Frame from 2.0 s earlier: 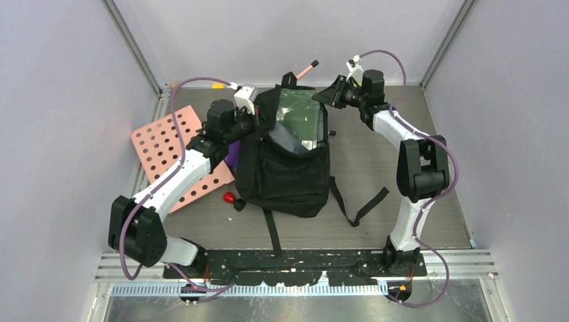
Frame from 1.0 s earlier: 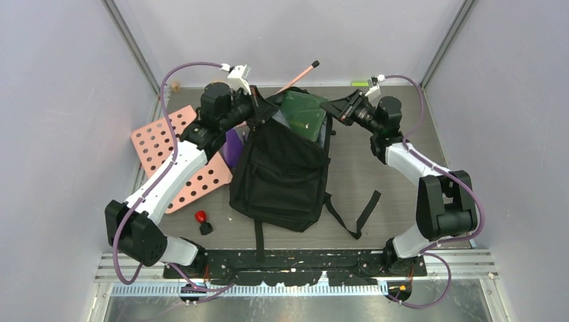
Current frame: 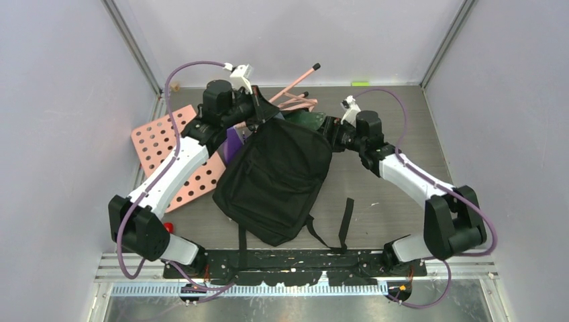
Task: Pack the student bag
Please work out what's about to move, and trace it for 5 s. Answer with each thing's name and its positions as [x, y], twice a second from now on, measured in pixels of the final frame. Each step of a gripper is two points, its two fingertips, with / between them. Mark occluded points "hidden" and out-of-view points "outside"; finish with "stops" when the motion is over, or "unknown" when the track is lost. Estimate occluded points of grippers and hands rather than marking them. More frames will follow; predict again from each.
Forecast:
black backpack: [274, 178] [274, 177] [275, 175] [281, 170] [306, 152] [315, 150] [312, 157] [313, 155] [329, 143] [363, 140] [370, 144]
green book: [299, 139] hidden hidden [298, 146] [317, 139] [323, 142] [310, 154] [295, 165] hidden hidden hidden
yellow book: hidden hidden hidden hidden [318, 144] [317, 151] [317, 163] [311, 163] [317, 155] [354, 155] [366, 158]
red and black stamp: [169, 233] [154, 237] hidden hidden hidden hidden [116, 238] [116, 238] hidden [116, 238] [116, 238]
robot's left gripper: [277, 108]/[278, 108] [268, 111]/[268, 111] [266, 112]/[267, 112] [266, 111]/[266, 111] [275, 104]/[276, 104] [267, 135]/[268, 136] [256, 178]/[256, 178] [252, 183]/[252, 183] [280, 130]/[280, 130] [329, 159]/[330, 159] [354, 168]/[355, 169]
robot's right gripper: [306, 140]/[320, 142] [324, 135]/[340, 139] [317, 140]/[318, 140] [326, 124]/[326, 124] [345, 103]/[346, 103] [347, 124]/[347, 124] [345, 148]/[348, 146] [356, 140]/[359, 139] [375, 96]/[376, 96] [412, 104]/[413, 104] [415, 101]/[416, 102]

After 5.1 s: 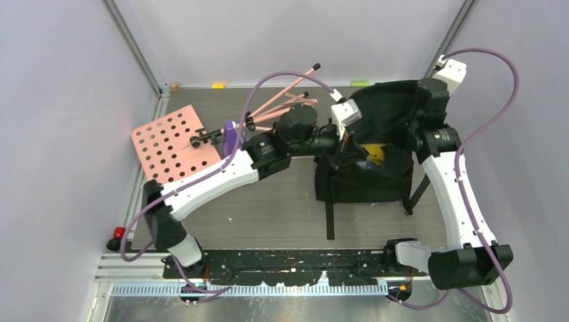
black backpack: [372, 145] [435, 142] [442, 149] [445, 146] [448, 145] [451, 145] [453, 145] stops
yellow book: [370, 158] [423, 144] [428, 148] [434, 151] [437, 152] [438, 153] stops
orange book: hidden [300, 136] [300, 136] [300, 136] [300, 136] [300, 136] [300, 136] [300, 136] [295, 134] [307, 154] [323, 174]
robot's left gripper: [366, 154]/[366, 155] [404, 126]/[404, 126] [381, 129]/[395, 149] [350, 102]/[365, 124] [245, 130]/[268, 137] [218, 148]/[243, 152] [215, 147]/[241, 152] [215, 147]/[241, 152] [215, 147]/[241, 152] [215, 147]/[241, 152] [219, 150]/[244, 155]
robot's right gripper: [428, 99]/[429, 99] [507, 121]/[508, 121] [503, 111]/[529, 140] [464, 78]/[497, 97] [336, 109]/[359, 113] [311, 139]/[326, 142] [314, 140]/[328, 146] [306, 146]/[318, 151] [309, 148]/[309, 148] [321, 169]/[322, 170] [340, 188]/[350, 192]

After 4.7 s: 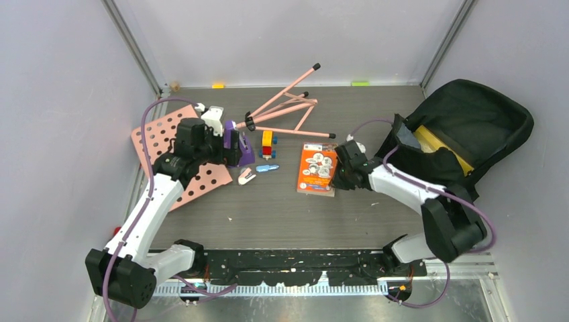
orange book: [317, 169] [328, 178] [327, 177] [306, 186] [297, 191] [295, 189] [295, 185] [294, 182] [294, 182] [297, 183] [305, 187]
robot's left gripper: [216, 149]/[242, 153] [224, 154]/[248, 157] [232, 176]/[254, 175] [247, 199]/[268, 198] [261, 206]/[282, 204] [278, 203]/[297, 201] [279, 198]/[293, 197] [280, 197]/[291, 197] [281, 198]/[290, 199] [281, 198]/[289, 198] [280, 198]/[299, 203]
robot's right gripper: [333, 185]/[334, 186] [337, 173]/[359, 179] [332, 165]/[351, 171] [306, 176]/[322, 178] [309, 193]/[328, 196] [302, 197]/[318, 202] [301, 189]/[314, 193] [309, 185]/[310, 186] [309, 190]/[311, 191] [303, 181]/[307, 182] [311, 189]/[315, 189]

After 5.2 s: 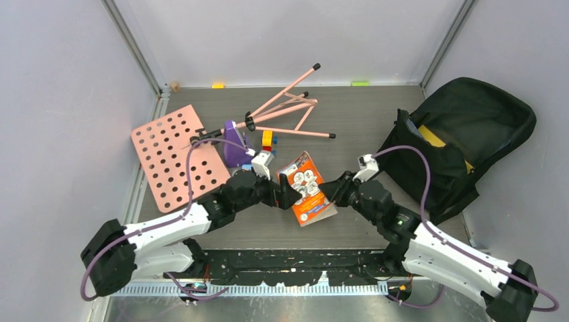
orange book: [307, 189] [317, 181] [311, 164] [308, 151] [307, 145] [305, 153] [298, 151] [308, 147] [359, 121] hidden hidden
robot's left gripper: [281, 187]/[301, 194] [279, 169]/[295, 172] [281, 168]/[293, 164] [284, 161]/[294, 155] [290, 142]/[291, 141] [288, 152]/[289, 154] [284, 151]/[285, 154] [292, 143]/[293, 147] [292, 117]/[307, 132] [325, 127]/[338, 130] [347, 113]/[358, 116]
robot's right gripper: [320, 186]/[324, 186] [330, 165]/[333, 165] [324, 151]/[327, 151] [324, 141]/[327, 142] [331, 139]/[334, 140] [309, 150]/[331, 147] [314, 143]/[323, 138] [312, 147]/[312, 145] [363, 115]/[371, 114] [423, 75]/[435, 74] [439, 103]/[449, 100]

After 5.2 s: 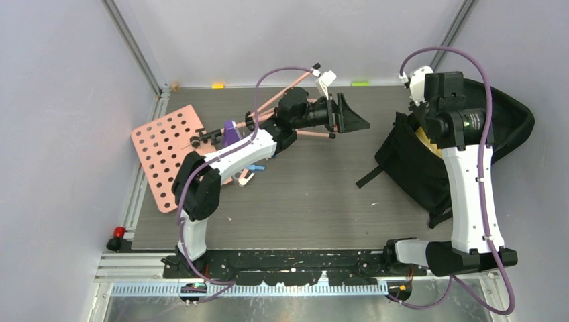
black backpack: [455, 142] [455, 142] [455, 142] [454, 143] [449, 144] [437, 143] [425, 141] [420, 141] [419, 141] [392, 140] [315, 160]
yellow book: [440, 149] hidden hidden [440, 148] [440, 148] [433, 145] [424, 141] [419, 140] [417, 139] [384, 146] hidden
orange book: hidden hidden hidden [430, 149] [430, 149] [420, 148] [408, 147] [403, 147] [401, 148] [382, 153] hidden
robot's left gripper: [359, 123]/[369, 125] [368, 125]/[376, 127] [362, 133]/[370, 137] [343, 133]/[352, 137] [330, 136]/[340, 141] [317, 143]/[326, 154] [334, 137]/[342, 159] [350, 125]/[358, 155] [372, 146]/[373, 148] [379, 171]/[379, 172] [353, 172]/[353, 173]
robot's right gripper: [436, 126]/[445, 122] [432, 127]/[451, 119] [456, 105]/[498, 102] [496, 93]/[535, 105] [506, 116]/[539, 130] [468, 111]/[468, 111] [432, 108]/[432, 108] [424, 108]/[424, 108] [422, 109]/[422, 109] [397, 108]/[398, 108] [307, 116]/[308, 116]

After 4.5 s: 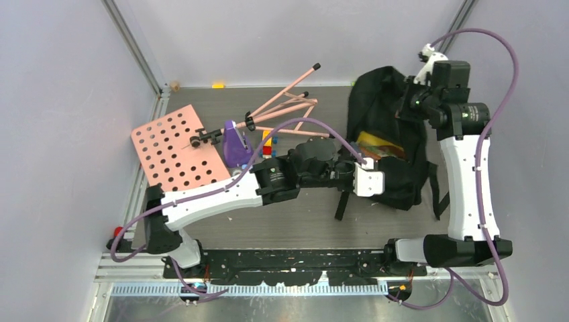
black backpack: [389, 140] [308, 162] [305, 164] [303, 165] [304, 164] [305, 164] [305, 164] [309, 165] [312, 166] stops
yellow book: [381, 147] hidden [303, 169] [302, 170] [302, 171] [303, 171] [304, 170] [308, 168] hidden hidden hidden
orange book: [380, 154] hidden [322, 170] [323, 170] [323, 169] [324, 169] [326, 168] [326, 165] hidden hidden hidden
robot's left gripper: [379, 173]/[379, 174] [350, 170]/[350, 170] [301, 167]/[319, 197] [250, 186]/[270, 205] [276, 203]/[294, 212] [290, 202]/[295, 204] [288, 194]/[288, 194] [290, 185]/[290, 186] [297, 164]/[297, 164] [302, 143]/[302, 143] [301, 164]/[302, 165]
robot's right gripper: [391, 108]/[391, 108] [301, 116]/[301, 116] [304, 113]/[304, 113] [313, 109]/[313, 109] [318, 106]/[318, 106] [319, 106]/[319, 106] [317, 106]/[331, 105] [333, 106]/[361, 101] [327, 126]/[349, 110] [305, 161]/[313, 137] [304, 165]/[309, 148]

